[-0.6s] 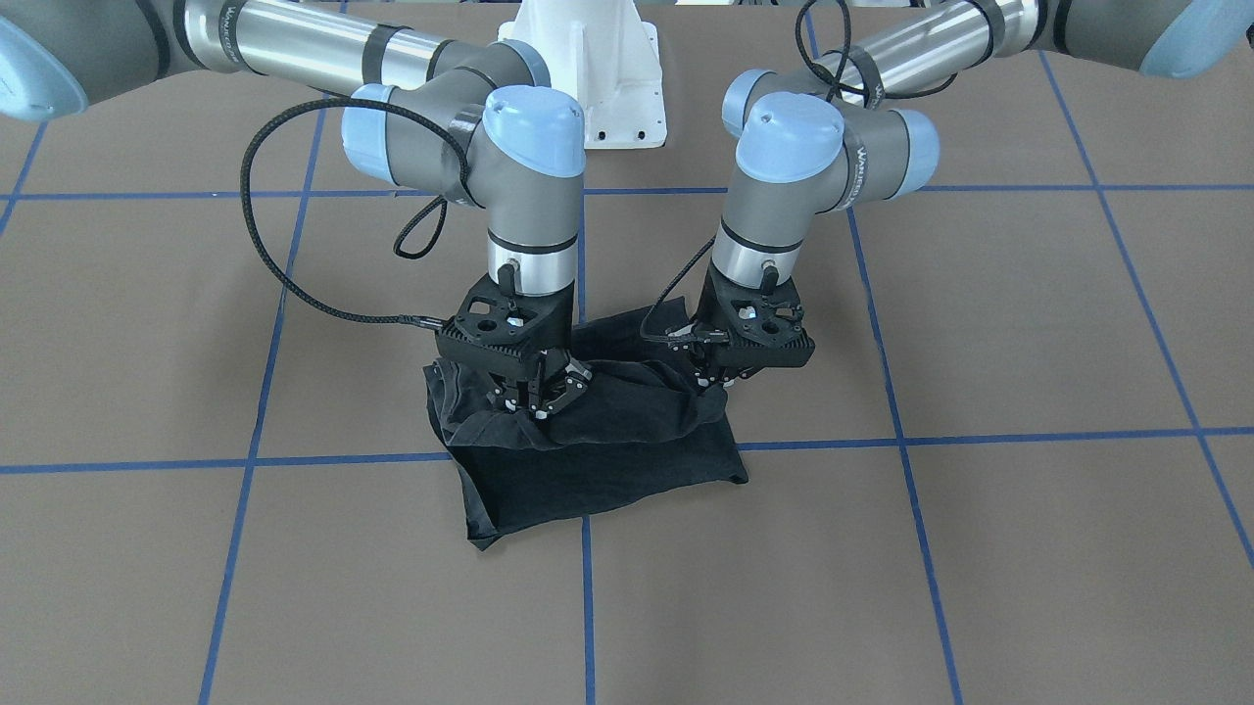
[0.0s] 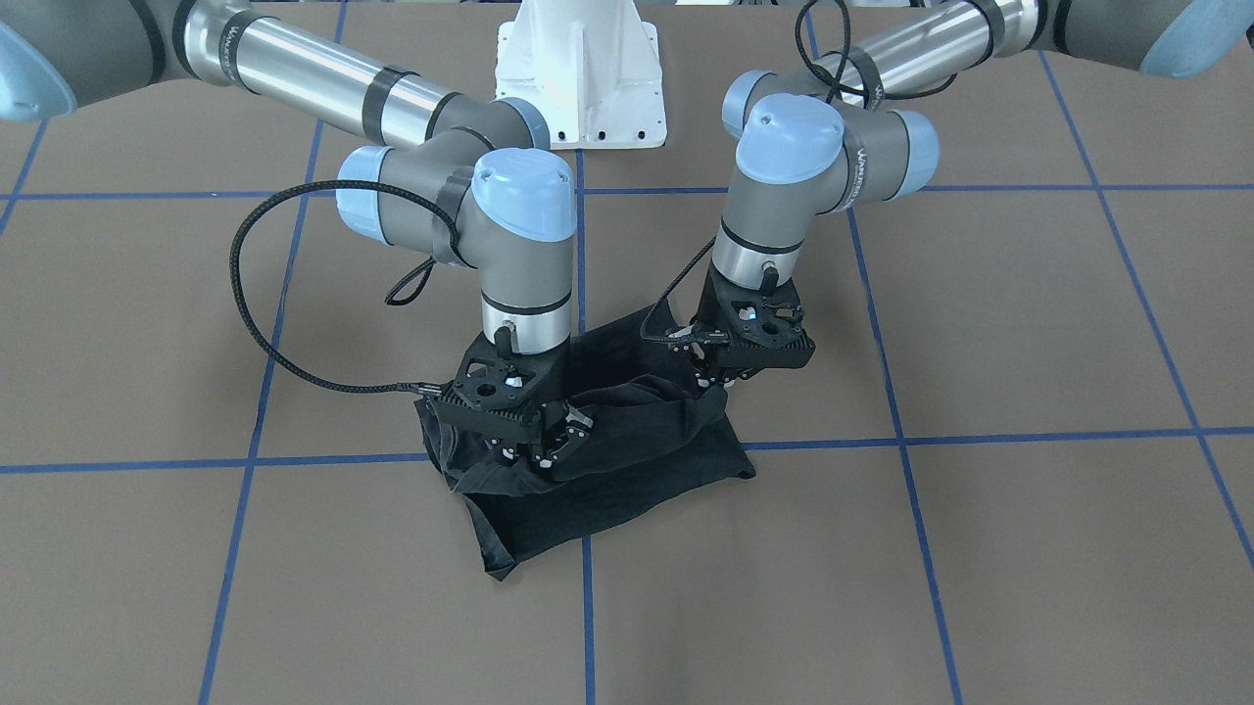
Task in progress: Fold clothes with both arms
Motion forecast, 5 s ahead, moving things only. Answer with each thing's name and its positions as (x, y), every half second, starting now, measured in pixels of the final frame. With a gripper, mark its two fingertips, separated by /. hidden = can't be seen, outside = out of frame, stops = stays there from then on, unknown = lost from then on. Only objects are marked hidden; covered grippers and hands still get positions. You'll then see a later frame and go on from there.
black garment with white logo: (584, 435) (584, 436) (584, 438) (584, 439) (584, 439) (583, 442) (581, 453) stops
robot's left gripper: (710, 399)/(709, 399) (734, 400)/(694, 397) (787, 394)/(710, 378) (820, 391)/(741, 371) (822, 390)/(743, 370) (825, 388)/(745, 368) (844, 371)/(764, 350) (859, 356)/(779, 335) (900, 343)/(818, 326) (1059, 332)/(972, 330) outside/(1158, 306)
robot's right gripper: (536, 477)/(526, 475) (595, 518)/(543, 506) (614, 497)/(530, 482) (614, 439)/(543, 432) (593, 435)/(582, 434) (594, 472)/(594, 472) (602, 551)/(602, 551) (583, 601)/(583, 601) (543, 604)/(534, 603) (370, 523)/(287, 521) (93, 410)/outside

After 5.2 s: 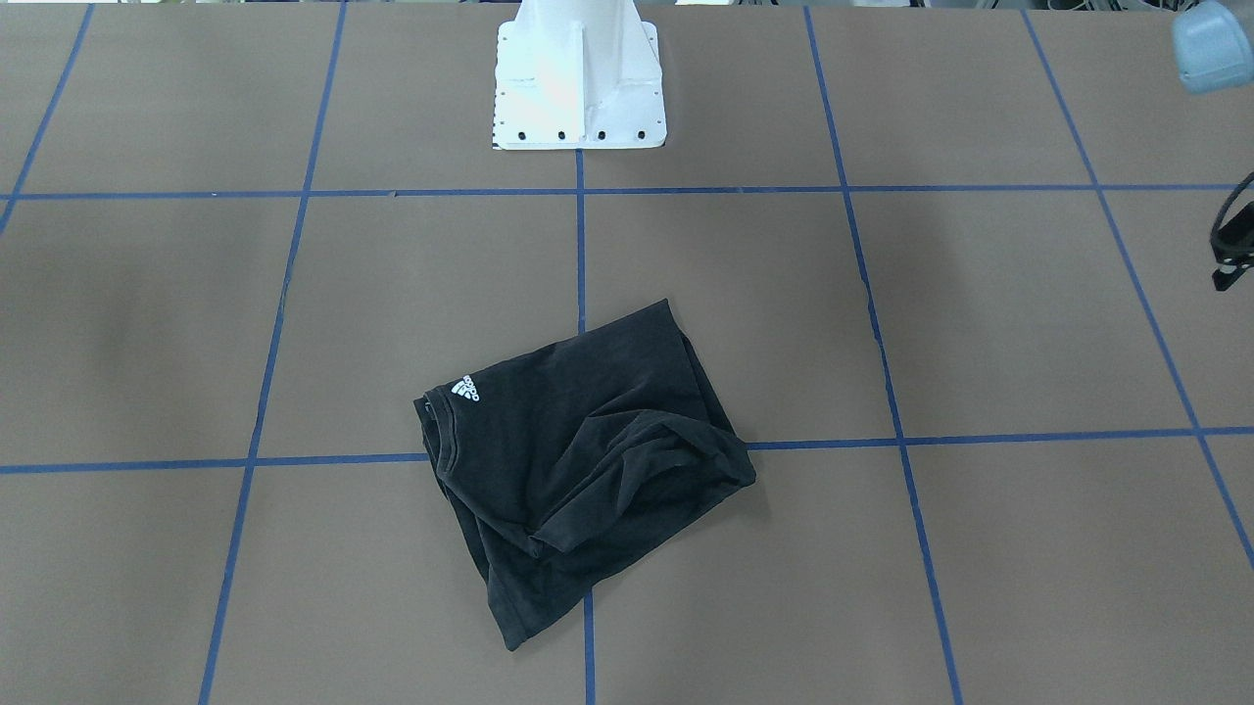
robot's left gripper: outside/(1221, 285) outside outside stops

